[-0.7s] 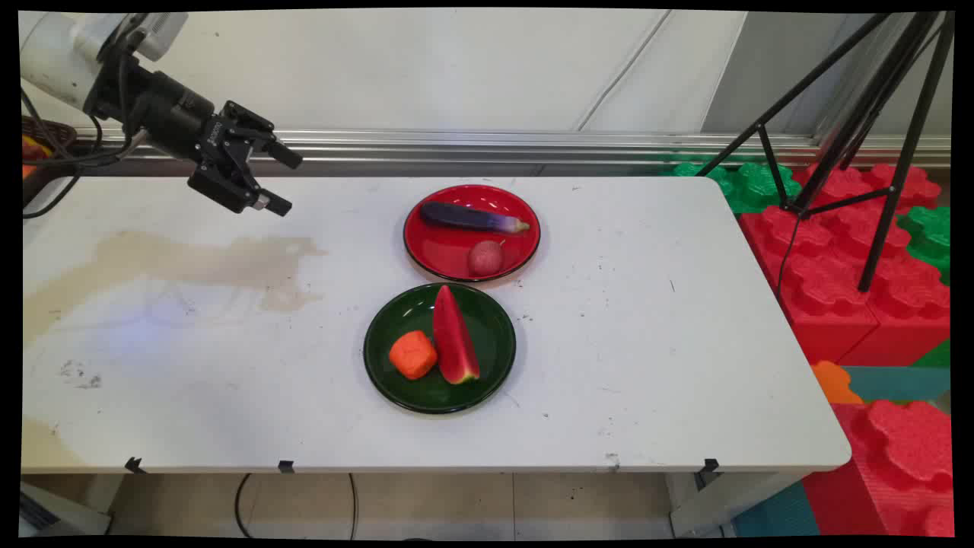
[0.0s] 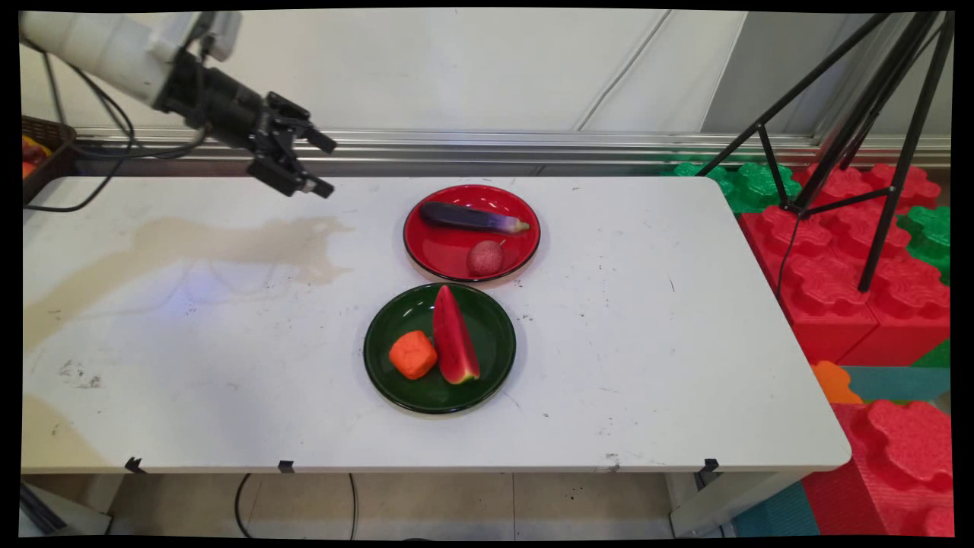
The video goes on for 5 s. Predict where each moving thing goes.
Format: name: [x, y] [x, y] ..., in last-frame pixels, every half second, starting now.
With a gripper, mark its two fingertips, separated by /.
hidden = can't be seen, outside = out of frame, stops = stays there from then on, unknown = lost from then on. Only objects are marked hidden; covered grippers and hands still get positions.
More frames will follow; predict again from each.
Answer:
purple eggplant: [470, 219] [470, 219] [470, 219] [470, 219] [470, 219] [470, 219] [470, 219] [469, 219] [461, 211] [425, 211] [385, 211]
black robot gripper: [330, 192]/[333, 148] [374, 195]/[374, 152] [408, 205]/[411, 164] [421, 217]/[432, 179] [433, 231]/[441, 192] [442, 237]/[447, 198] [445, 232]/[450, 202] [446, 224]/[450, 207] [438, 216]/[444, 199] [402, 216]/[409, 198] [363, 218]/[370, 198]

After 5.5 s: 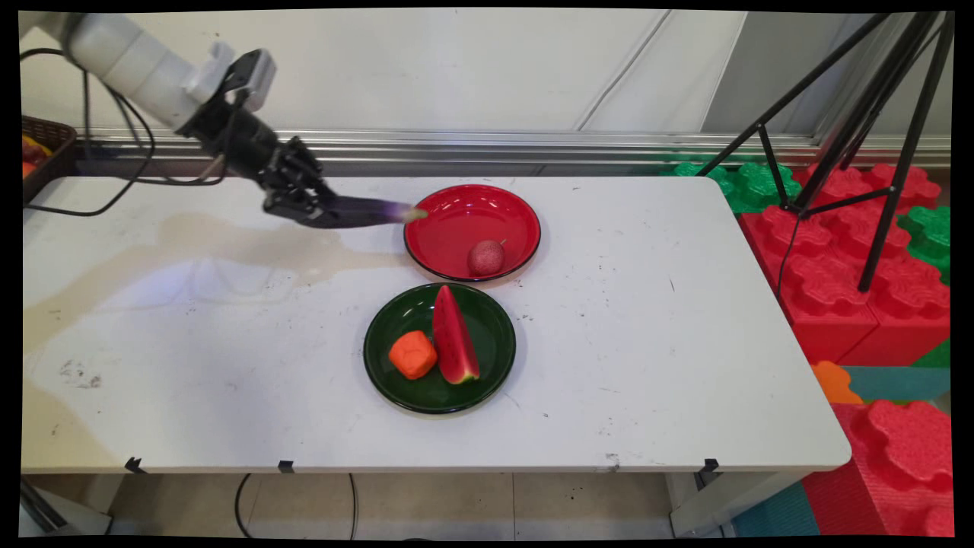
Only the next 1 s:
purple eggplant: [348, 212] [309, 233] [306, 254]
black robot gripper: [326, 219]/[333, 198] [287, 239]/[298, 217] [285, 259]/[295, 237]

